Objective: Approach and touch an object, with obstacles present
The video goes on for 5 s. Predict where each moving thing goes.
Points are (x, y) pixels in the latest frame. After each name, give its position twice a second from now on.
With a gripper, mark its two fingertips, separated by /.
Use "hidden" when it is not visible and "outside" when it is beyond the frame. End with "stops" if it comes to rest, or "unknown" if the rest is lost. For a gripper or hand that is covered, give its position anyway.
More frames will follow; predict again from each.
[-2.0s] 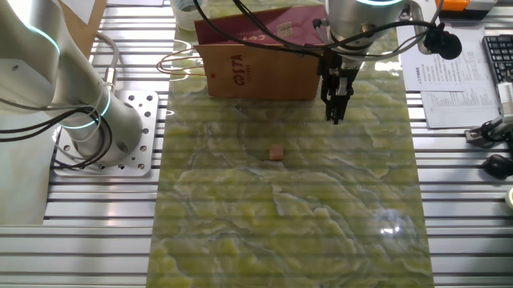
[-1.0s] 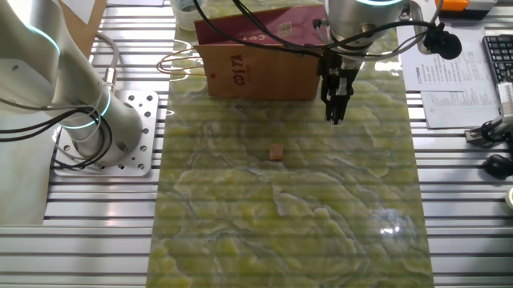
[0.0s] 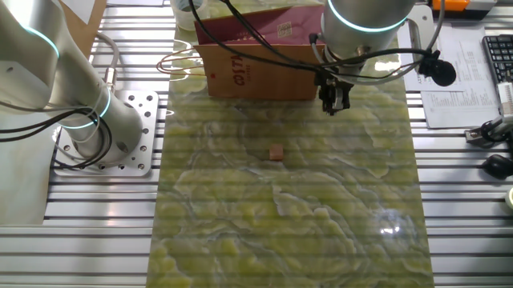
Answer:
gripper: (326, 86)/(328, 111) (327, 98)/(327, 100) stops

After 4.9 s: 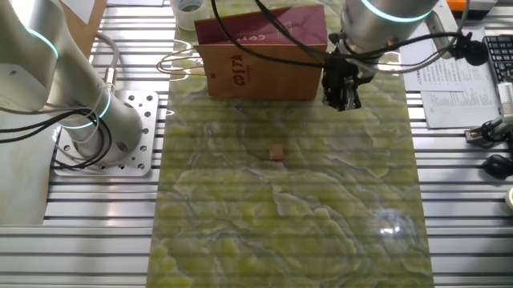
gripper: (327, 102)/(327, 102) (326, 102)/(326, 102) (330, 102)/(330, 102) (349, 101)/(349, 101) (362, 93)/(362, 93) (362, 74)/(362, 74) (380, 57)/(380, 57) (374, 41)/(374, 41) (373, 25)/(373, 25) stops

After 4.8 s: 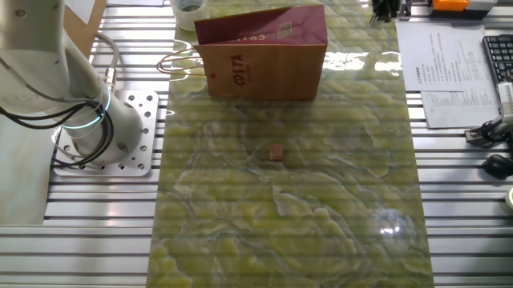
gripper: (373, 26)/(373, 26) (372, 27)/(372, 27) (375, 29)/(375, 29) (367, 20)/(367, 20) (347, 14)/(347, 14) (347, 14)/(347, 14) (346, 14)/(346, 14) outside outside outside (300, 6)/(300, 6)

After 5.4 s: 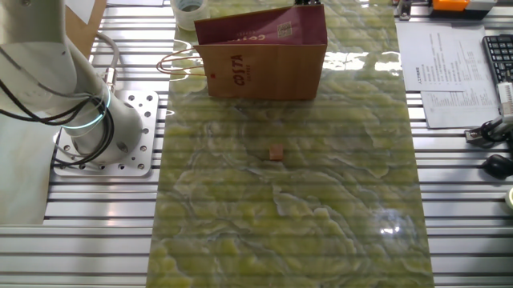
gripper: (296, 14)/(296, 14) (296, 12)/(296, 12) (300, 9)/(300, 9) (305, 11)/(305, 11) (316, 12)/(316, 12) (324, 14)/(324, 14) (326, 16)/(326, 16) (325, 16)/(325, 16) (333, 29)/(333, 29) (347, 41)/(347, 41) (348, 44)/(348, 44)

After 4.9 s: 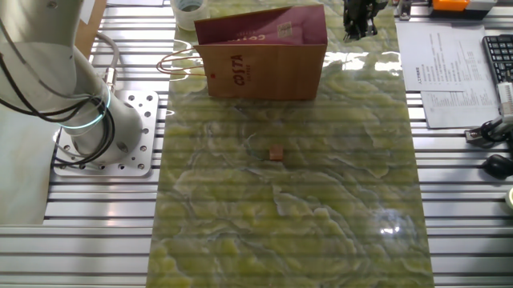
gripper: (347, 44)/(347, 44) (347, 43)/(347, 43) (356, 52)/(356, 52) (369, 73)/(369, 73) (365, 103)/(365, 103) (349, 124)/(349, 124) (351, 123)/(351, 123) (349, 127)/(349, 127) (346, 147)/(346, 147) (327, 165)/(327, 165) (312, 170)/(312, 170)

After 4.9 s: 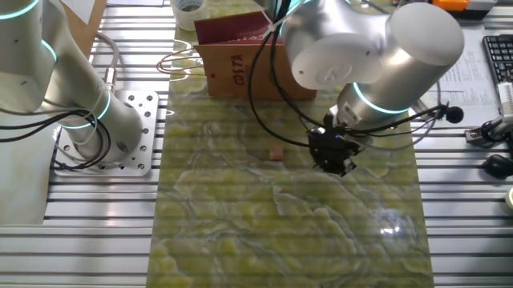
gripper: (316, 169)/(316, 169) (302, 172)/(302, 172) (292, 173)/(292, 173) (290, 173)/(290, 173) (275, 178)/(275, 178) (262, 172)/(262, 172) (262, 166)/(262, 166) (262, 162)/(262, 162) (262, 160)/(262, 160) (264, 160)/(264, 160) (268, 158)/(268, 158)

